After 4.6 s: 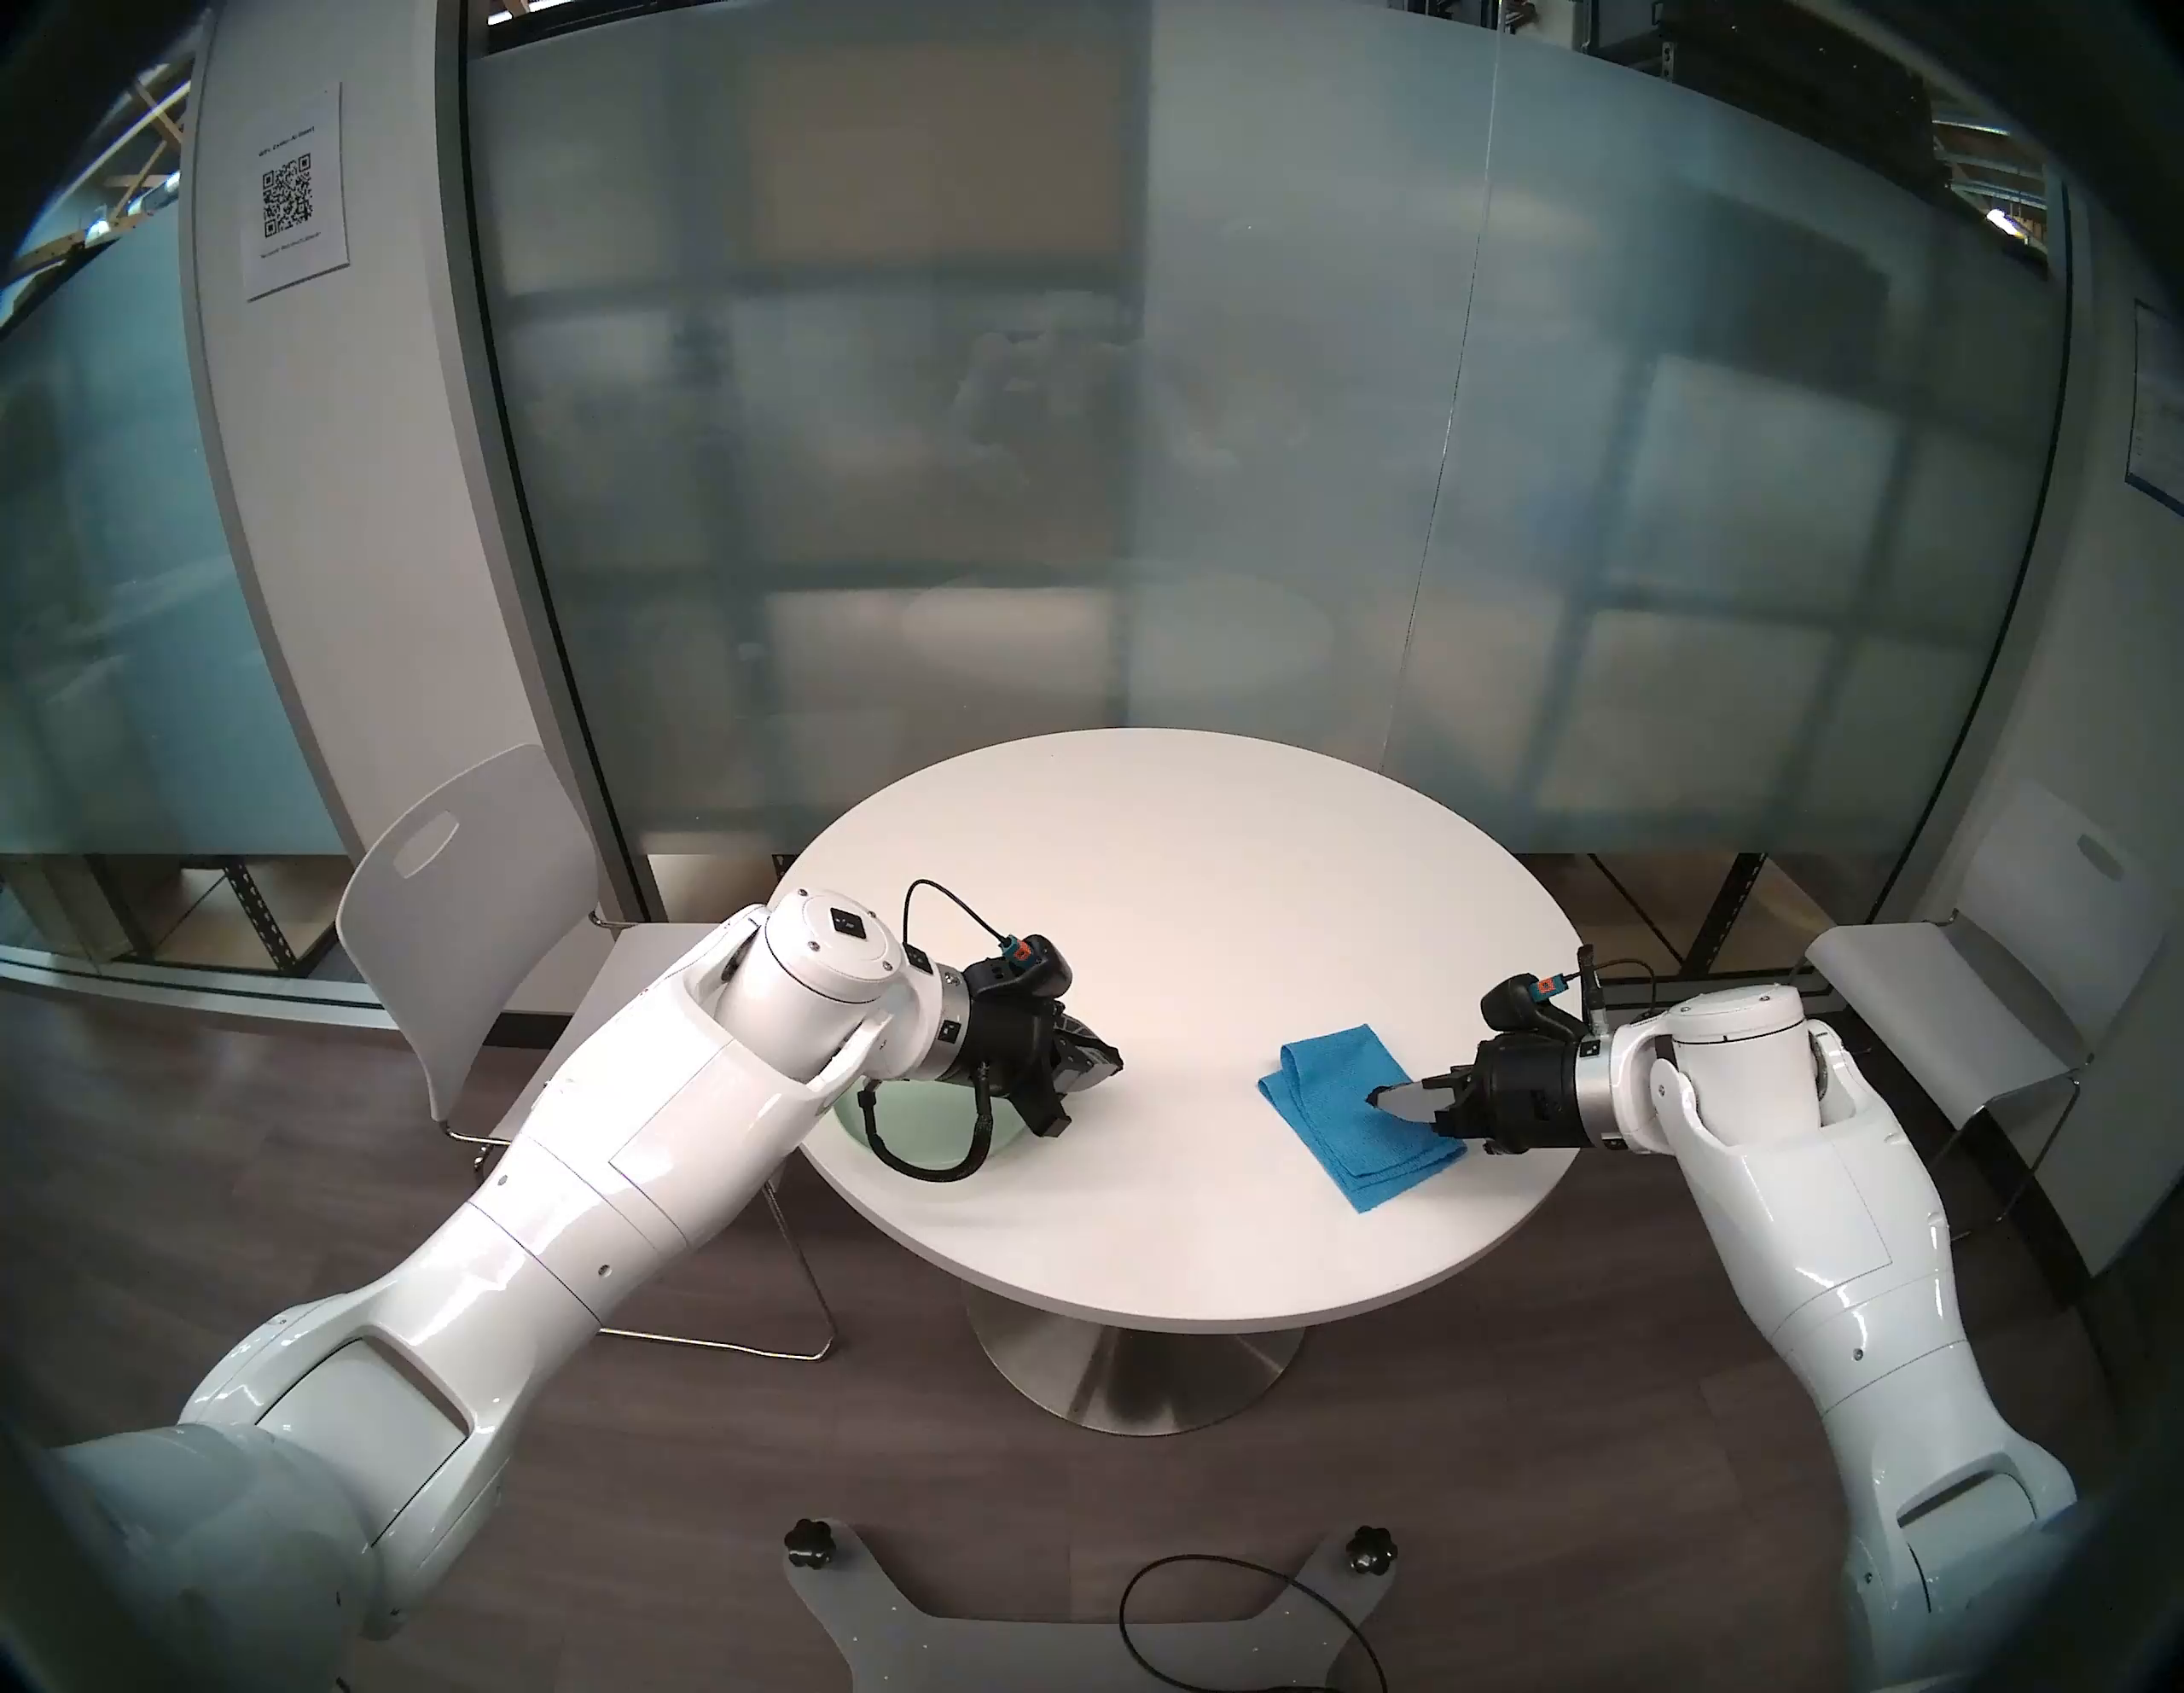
light green plate: (942, 1085) (942, 1085) (942, 1085) (947, 1087) (960, 1091) (987, 1106) (1015, 1120) (1039, 1131) (1063, 1141) (1077, 1147) (1089, 1151)
robot's left gripper: (1108, 1048)/(1118, 1066) (1034, 1053)/(1044, 1070) (1004, 1083)/(1014, 1099) (1021, 1087)/(1030, 1104) (1042, 1103)/(1051, 1120) (1077, 1115)/(1085, 1134) (1102, 1144)/(1110, 1163) (1130, 1159)/(1138, 1179) (1154, 1164)/(1162, 1185) (1189, 1157)/(1197, 1178) (1206, 1146)/(1214, 1167)
robot's right gripper: (1375, 1095)/(1372, 1097) (1376, 1086)/(1371, 1089) (1383, 1090)/(1378, 1092) (1391, 1093)/(1386, 1095) (1397, 1091)/(1392, 1092) (1404, 1090)/(1400, 1092) (1417, 1094)/(1412, 1096) (1433, 1106)/(1429, 1108) (1444, 1114)/(1439, 1116) stops

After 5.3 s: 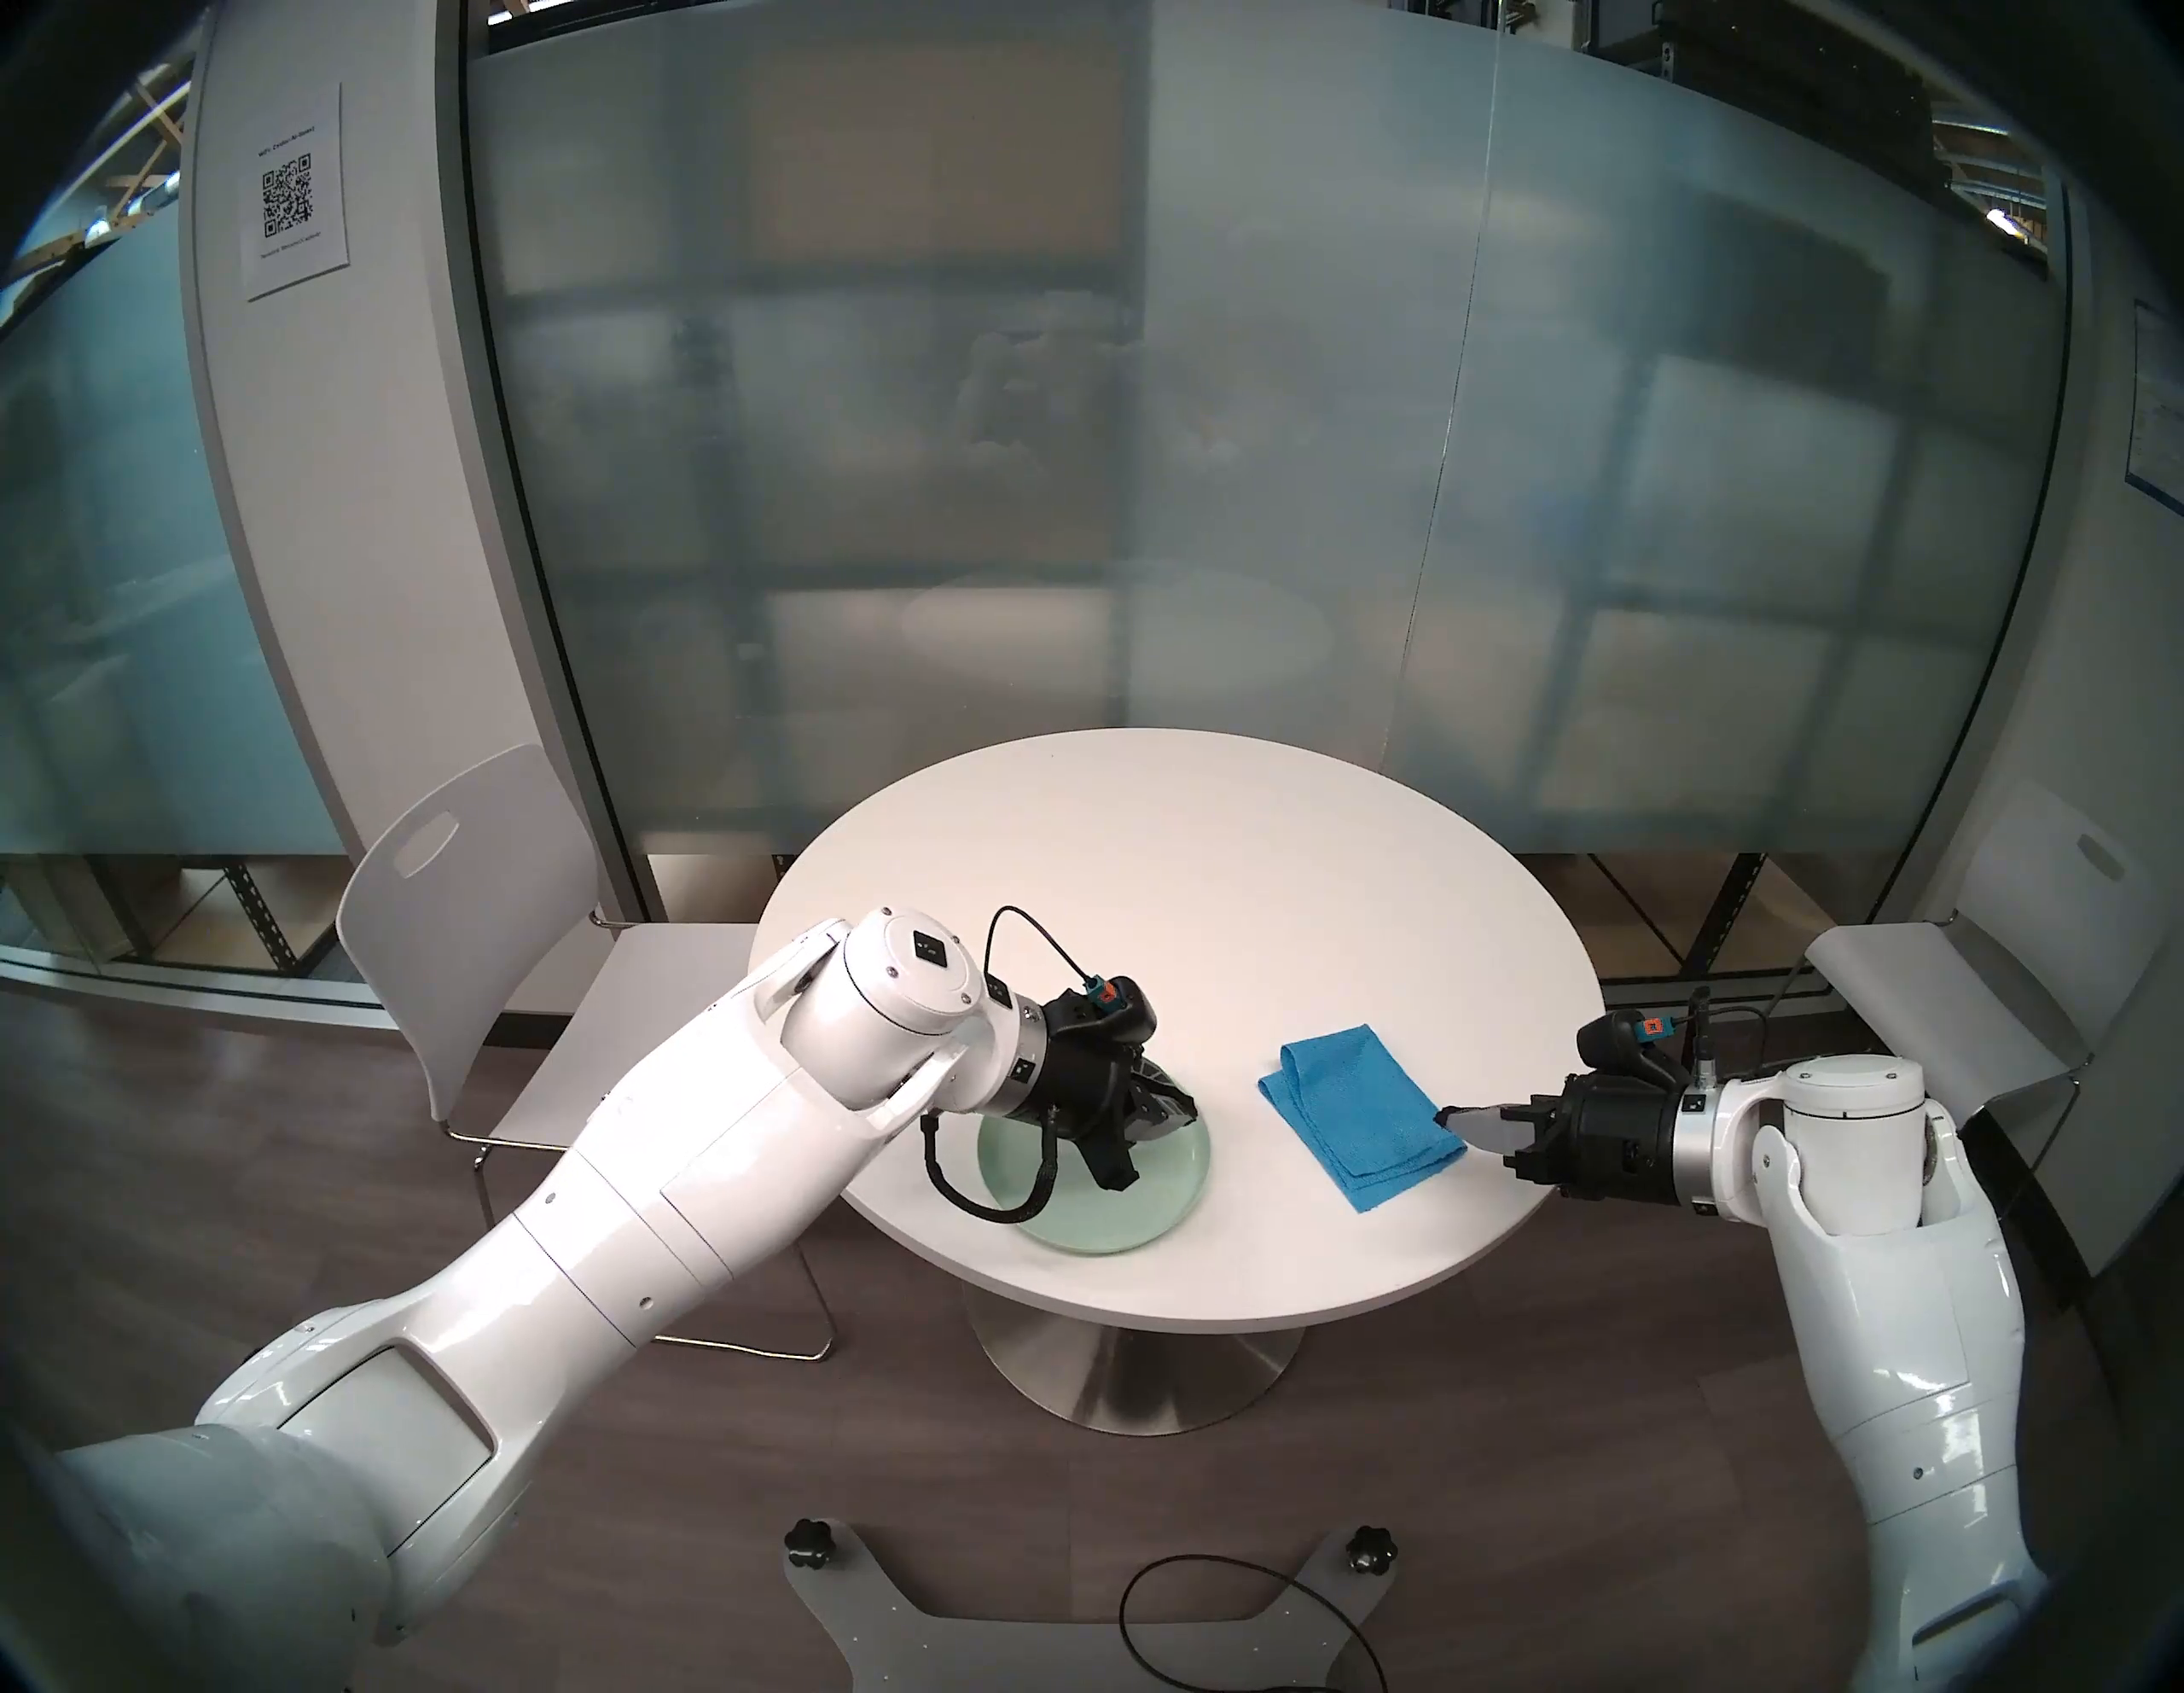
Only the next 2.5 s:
robot's left gripper: (1183, 1092)/(1192, 1113) (1163, 1068)/(1174, 1089) (1160, 1063)/(1172, 1084) (1144, 1028)/(1193, 1113) stops

